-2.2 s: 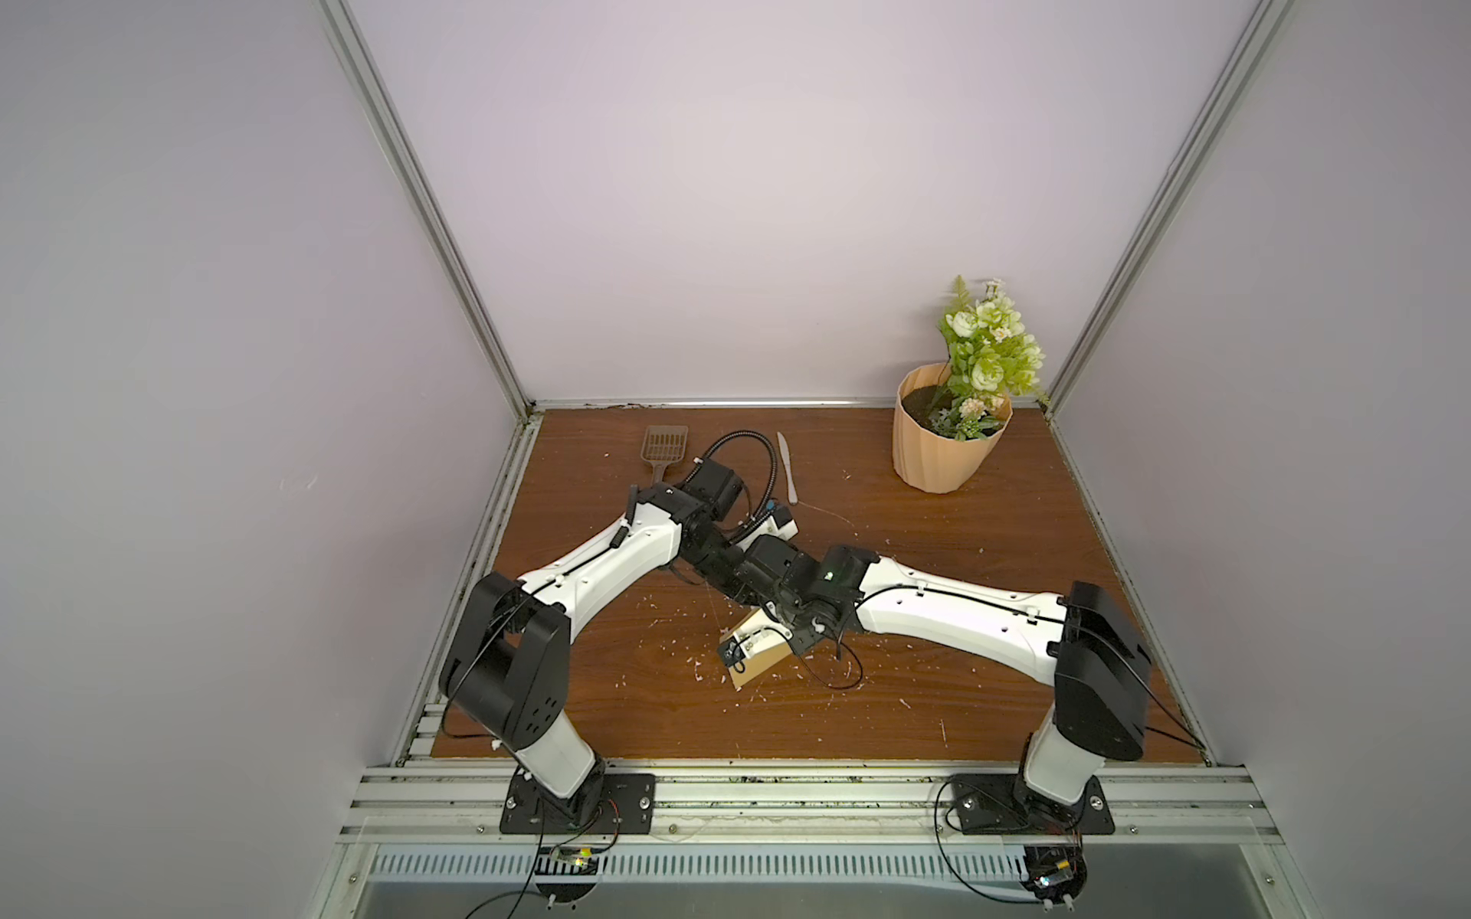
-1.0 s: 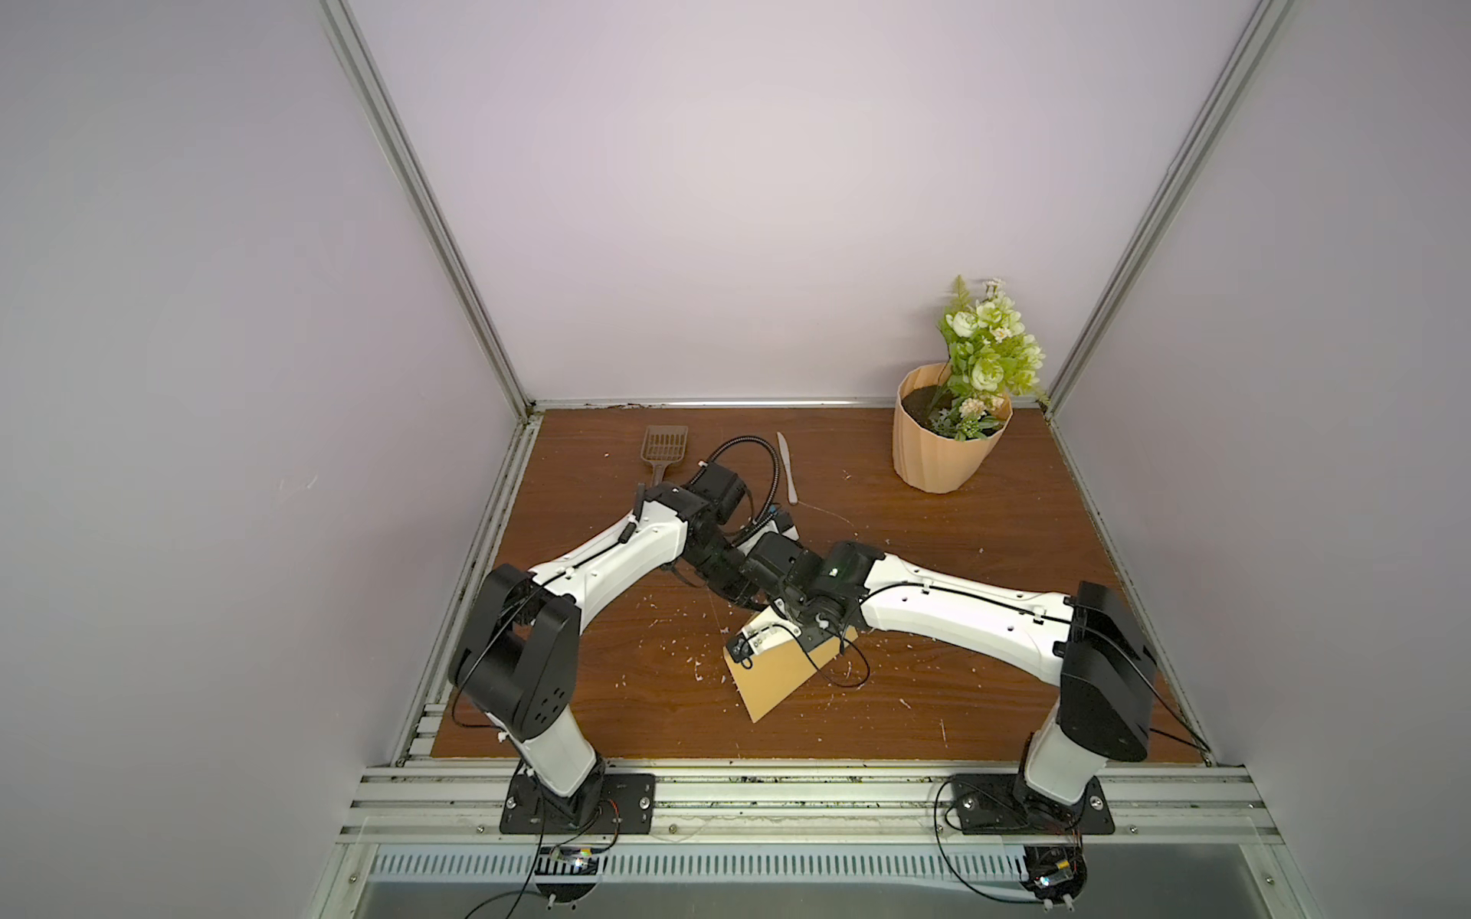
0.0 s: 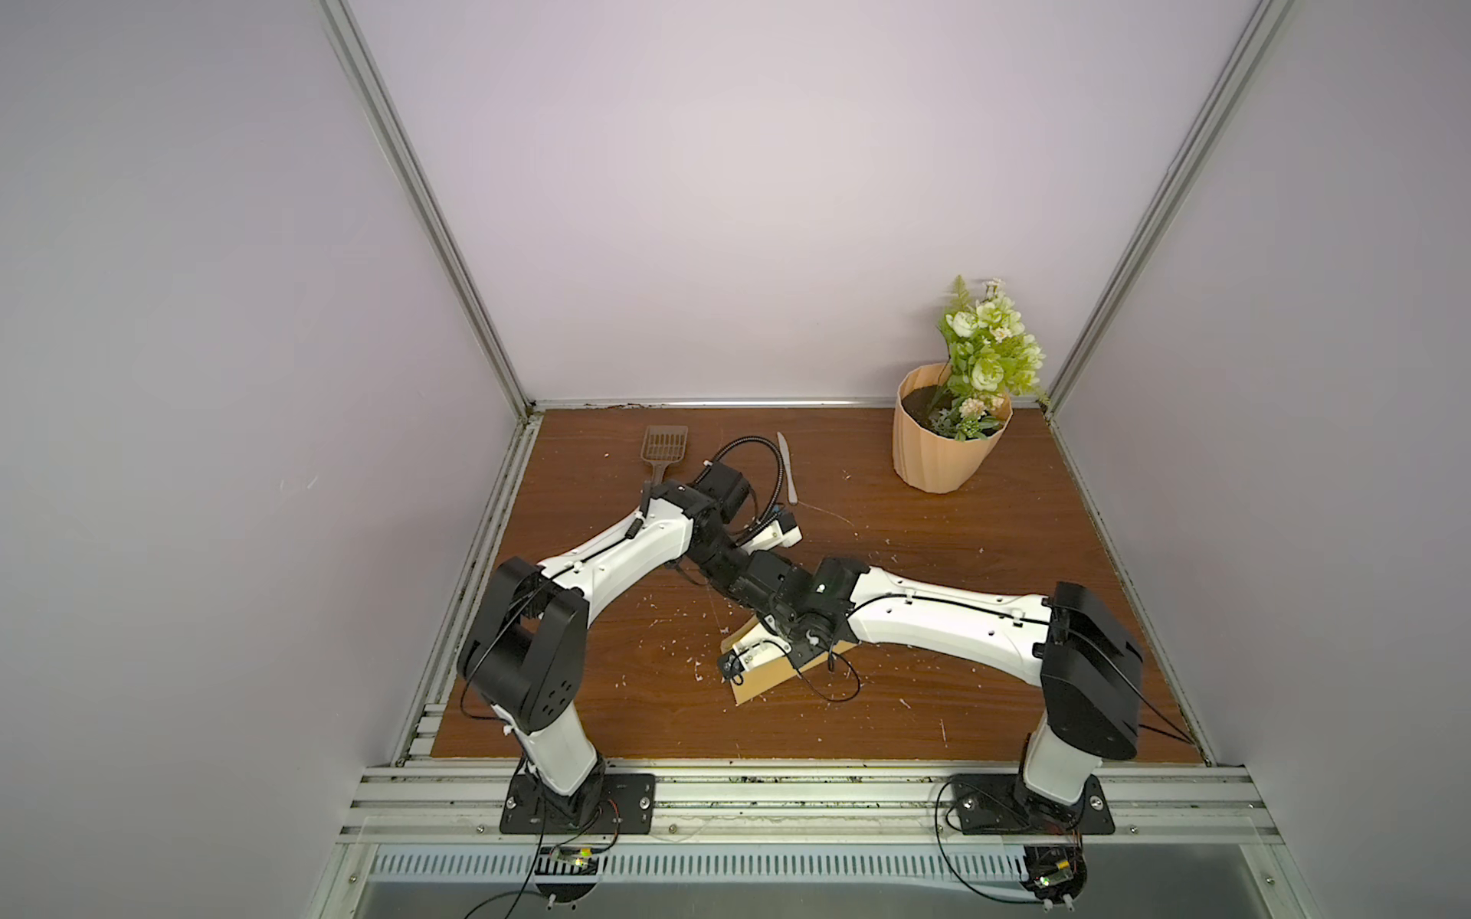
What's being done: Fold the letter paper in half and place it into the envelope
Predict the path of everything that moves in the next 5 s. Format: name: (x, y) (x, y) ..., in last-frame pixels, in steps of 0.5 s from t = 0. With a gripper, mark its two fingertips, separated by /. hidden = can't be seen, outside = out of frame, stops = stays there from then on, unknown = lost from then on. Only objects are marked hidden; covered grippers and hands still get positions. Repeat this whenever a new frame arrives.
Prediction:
brown paper envelope: (788, 641) (788, 641) (792, 643) (795, 642) (793, 636) (789, 627) (770, 591) (767, 583) (774, 595) (782, 603) (787, 604)
robot's left gripper: (785, 609)/(785, 609) (784, 595)/(784, 595) (787, 602)/(787, 602) (791, 602)/(791, 602) (791, 603)/(791, 603) (790, 602)/(790, 602) (750, 557)/(750, 557) (754, 558)/(754, 558) (763, 572)/(763, 572) (767, 599)/(784, 605) (773, 597)/(792, 603)
robot's right gripper: (782, 628)/(776, 619) (796, 639)/(775, 592) (792, 596)/(792, 596) (773, 617)/(773, 617) (765, 621)/(765, 621) (763, 616)/(763, 616) (806, 559)/(824, 532) (812, 580)/(812, 580) (808, 604)/(808, 604) (806, 604)/(806, 604) (832, 605)/(832, 605)

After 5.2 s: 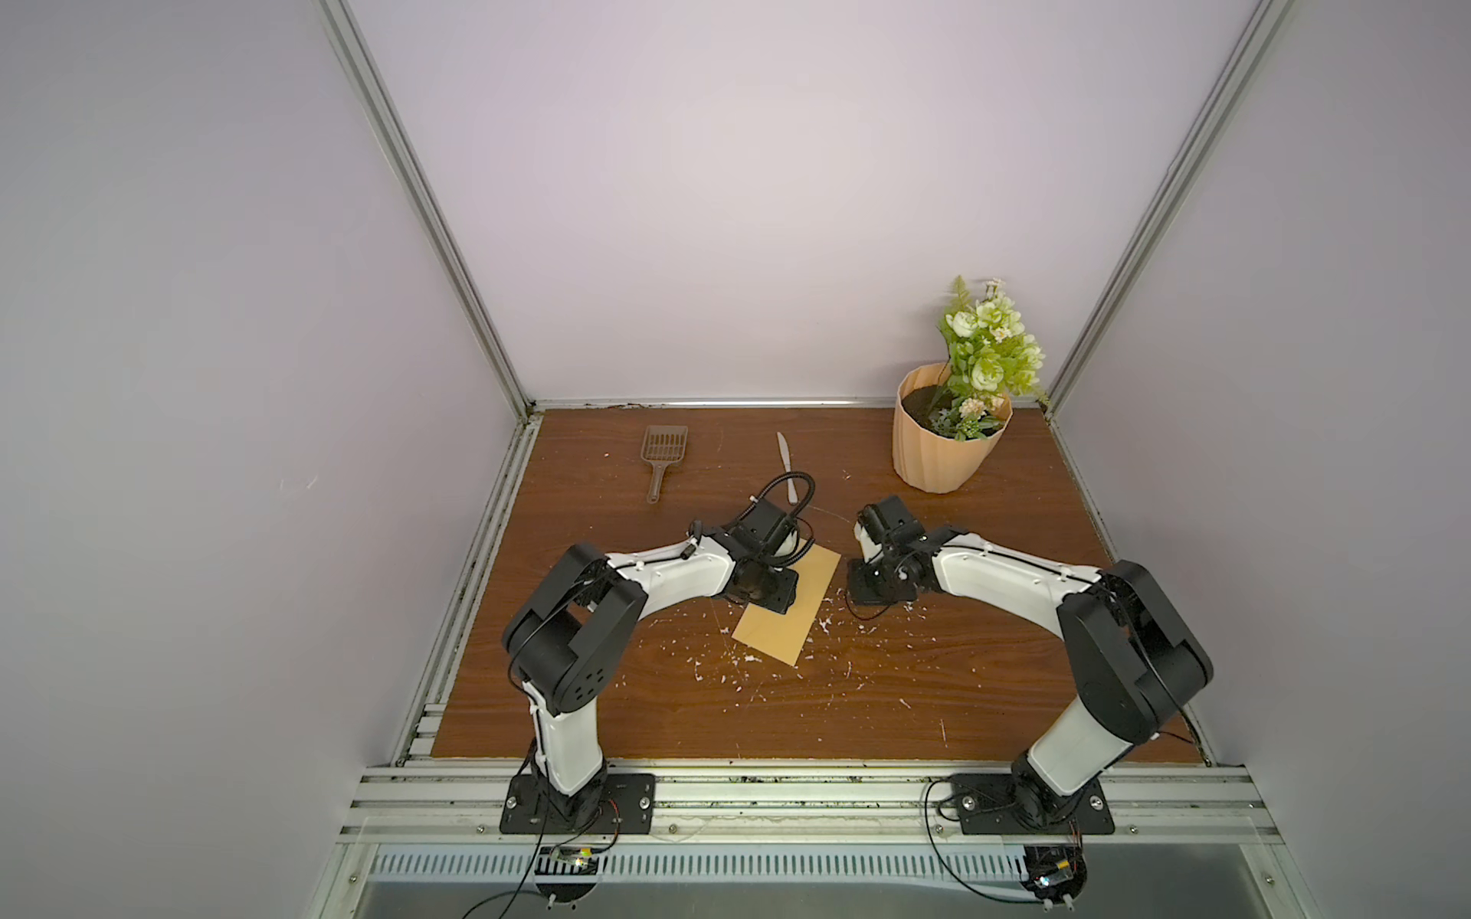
brown paper envelope: (788, 604) (788, 604) (788, 603) (787, 599) (788, 596) (791, 590) (794, 590) (797, 587) stops
robot's left gripper: (775, 595)/(795, 601) (777, 594)/(797, 600) (779, 592)/(799, 598) (790, 579)/(810, 585) (791, 578)/(811, 584) (796, 572)/(816, 579) (796, 573)/(815, 579) (799, 570)/(819, 575) (804, 565)/(824, 569) (803, 559)/(823, 559) (799, 553)/(819, 550)
robot's right gripper: (853, 587)/(858, 587) (825, 509)/(830, 509) (839, 557)/(842, 557) (852, 613)/(855, 613) (853, 618)/(855, 618) (847, 610)/(878, 607) (860, 557)/(909, 553) (876, 547)/(928, 545) stops

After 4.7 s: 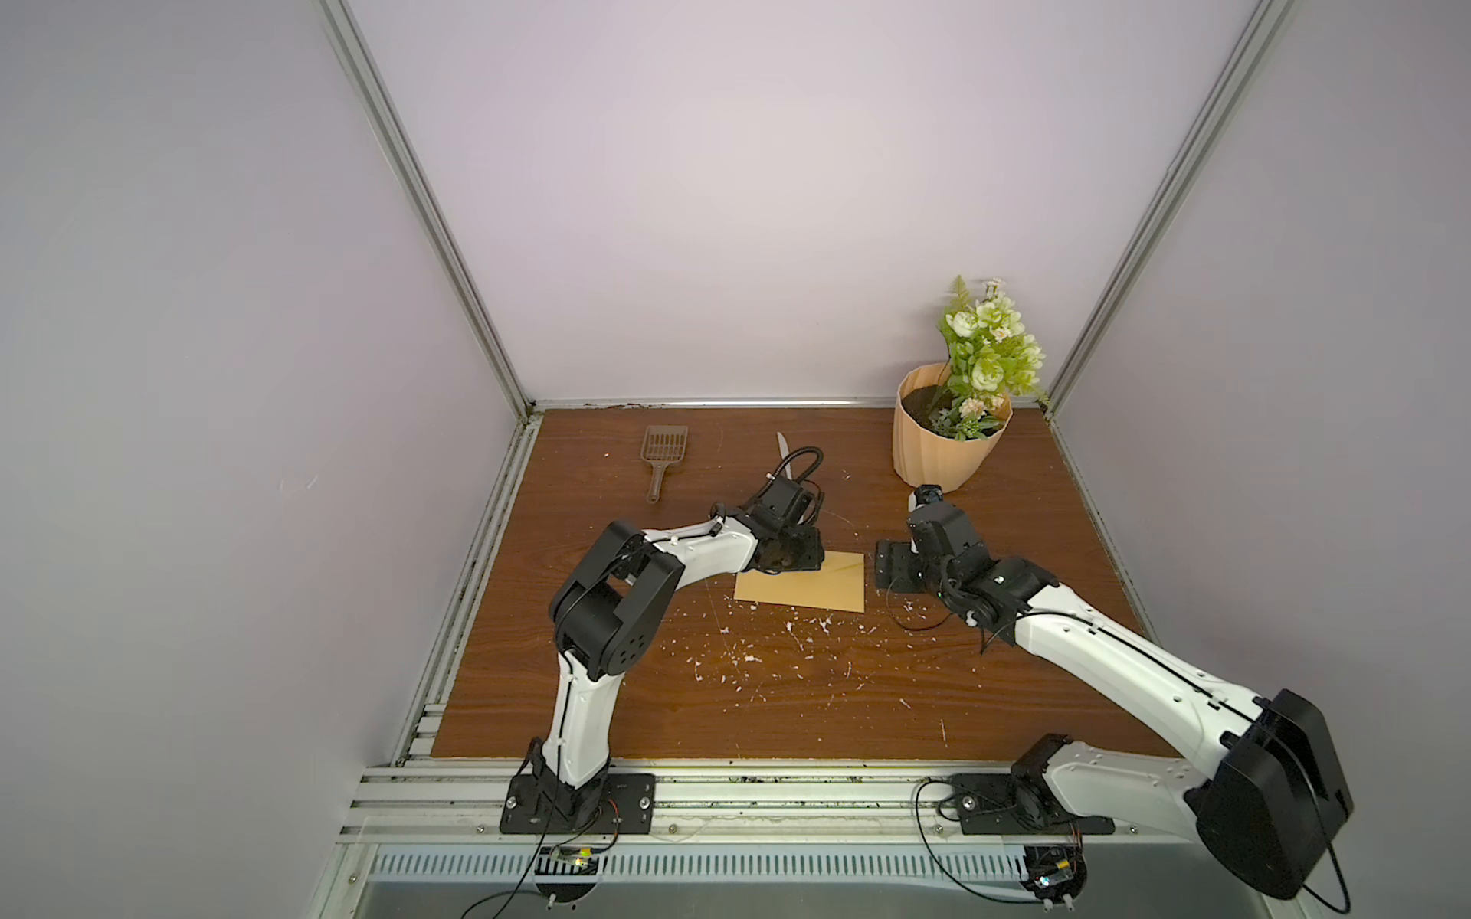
robot's left gripper: (801, 556)/(821, 553) (798, 552)/(818, 548) (822, 473)/(845, 470) (566, 429)/(606, 409) (512, 557)/(567, 525) (535, 568)/(589, 543) (556, 539)/(610, 525) stops
robot's right gripper: (877, 551)/(928, 550) (874, 555)/(926, 554) (877, 547)/(933, 547) (906, 432)/(968, 437) (871, 369)/(930, 370) (816, 397)/(870, 386) (894, 433)/(951, 431) (932, 448)/(986, 458) (952, 546)/(1003, 549) (953, 571)/(1008, 571) (962, 531)/(1018, 535)

